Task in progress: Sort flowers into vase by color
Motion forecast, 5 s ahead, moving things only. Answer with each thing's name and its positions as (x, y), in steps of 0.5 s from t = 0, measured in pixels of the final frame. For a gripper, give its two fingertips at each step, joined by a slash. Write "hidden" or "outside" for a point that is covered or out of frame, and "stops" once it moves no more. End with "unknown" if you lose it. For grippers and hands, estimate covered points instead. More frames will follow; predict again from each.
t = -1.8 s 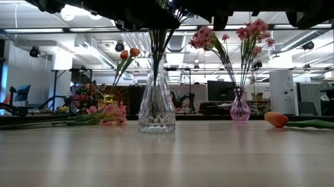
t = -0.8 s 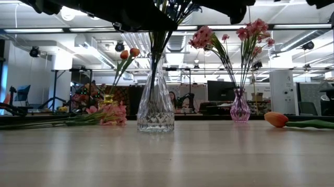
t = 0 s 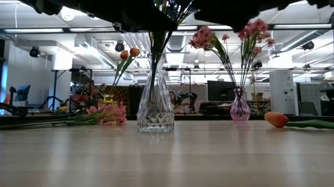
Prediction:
clear glass vase: (156, 97) (156, 97) (158, 97) (156, 97) (151, 96) (150, 96) (150, 96) (150, 96) (150, 96) (150, 96) (144, 97)
blue flower bunch: (161, 31) (161, 31) (161, 32) (160, 32) (155, 30) (153, 30) (153, 31) (153, 31) (153, 31) (153, 31) (148, 33)
robot's left gripper: (174, 28)/(174, 28) (174, 28)/(174, 27) (174, 28)/(174, 28) (173, 28)/(174, 28) (168, 23)/(173, 22) (169, 21)/(175, 20) (168, 15)/(173, 15) outside (116, 33)/(114, 33) (126, 67)/(126, 68) (132, 73)/(132, 73)
robot's right gripper: (194, 7)/(196, 17) outside/(185, 8) outside/(180, 6) (178, 5)/(179, 7) (178, 6)/(179, 7) (178, 6)/(179, 7) (178, 6)/(179, 7) (178, 6)/(179, 6) (178, 4)/(178, 5) (178, 4)/(178, 5) (172, 5)/(172, 6)

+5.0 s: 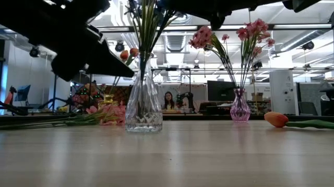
robot's left gripper: (132, 73)/(132, 73) (133, 71)/(133, 71) (135, 72)/(135, 72) (135, 72)/(135, 72) (136, 72)/(136, 72) (136, 73)/(136, 73) (137, 72)/(137, 72) (137, 72)/(137, 72) (138, 71)/(138, 71) (138, 70)/(138, 70) (135, 62)/(135, 62)
robot's right gripper: (172, 5)/(172, 6) (172, 6)/(172, 7) (171, 9)/(172, 10) (170, 7)/(171, 8) (165, 5)/(166, 6) (165, 8)/(165, 8) (165, 9)/(165, 10) (164, 13)/(164, 14) (164, 13)/(164, 14) (164, 11)/(165, 14) (164, 14)/(169, 24)

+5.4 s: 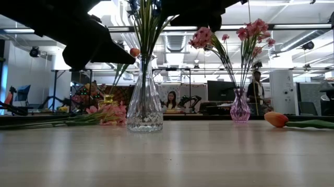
robot's left gripper: (133, 60)/(133, 60) (133, 61)/(133, 61) (133, 61)/(133, 61) (133, 61)/(133, 61) (134, 64)/(134, 64) (134, 65)/(134, 65) (133, 65)/(133, 65) (134, 61)/(134, 61) (124, 46)/(124, 46) (42, 64)/(42, 64) (21, 107)/(21, 107)
robot's right gripper: (165, 14)/(171, 23) (160, 0)/(166, 12) (160, 4)/(164, 10) (159, 3)/(159, 4) (151, 13)/(151, 13) (148, 27)/(149, 27) (147, 28)/(150, 31) (152, 24)/(158, 31) (168, 12)/(172, 20) (208, 1)/(207, 13) outside/(225, 9)

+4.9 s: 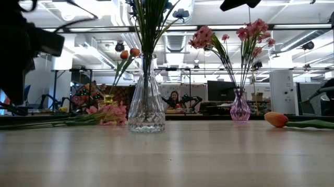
orange tulip: (305, 123) (305, 123) (305, 123) (305, 123) (304, 123) (297, 109) (277, 58) hidden hidden hidden hidden
robot's left gripper: (17, 103)/(17, 103) (41, 108)/(41, 108) (48, 105)/(49, 105) (86, 41)/(86, 41) (92, 2)/(92, 2) (93, 3)/(93, 3) outside outside outside outside outside
robot's right gripper: outside/(220, 10) outside/(236, 7) (309, 73)/(312, 77) (315, 113)/(323, 115) (313, 130)/(318, 130) (309, 126)/(309, 126) (268, 44)/(268, 44) outside outside outside outside

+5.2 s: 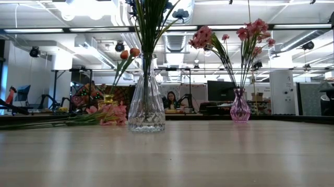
orange tulip: hidden hidden hidden (100, 3) (110, 13) (114, 32) (115, 45) (114, 48) (111, 50) (110, 53) (110, 61)
robot's left gripper: outside outside outside outside (111, 5)/(111, 5) (115, 41)/(115, 41) (116, 56)/(116, 56) (113, 58)/(113, 58) (111, 60)/(111, 60) (111, 61)/(111, 61) (109, 66)/(112, 65)

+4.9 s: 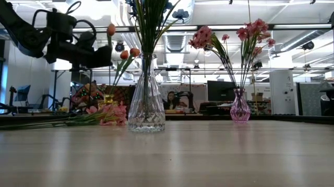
orange tulip: (110, 60) (112, 65) (107, 66) (102, 68) stops
robot's left gripper: (109, 64)/(112, 64) (110, 68)/(115, 67) (108, 68)/(115, 68) (98, 63)/(105, 63) (90, 63)/(98, 63) (83, 69)/(92, 66) (57, 76)/(64, 67) (44, 88)/(52, 80) (32, 112)/(41, 113) (33, 126)/(39, 130) (37, 127)/(39, 128)

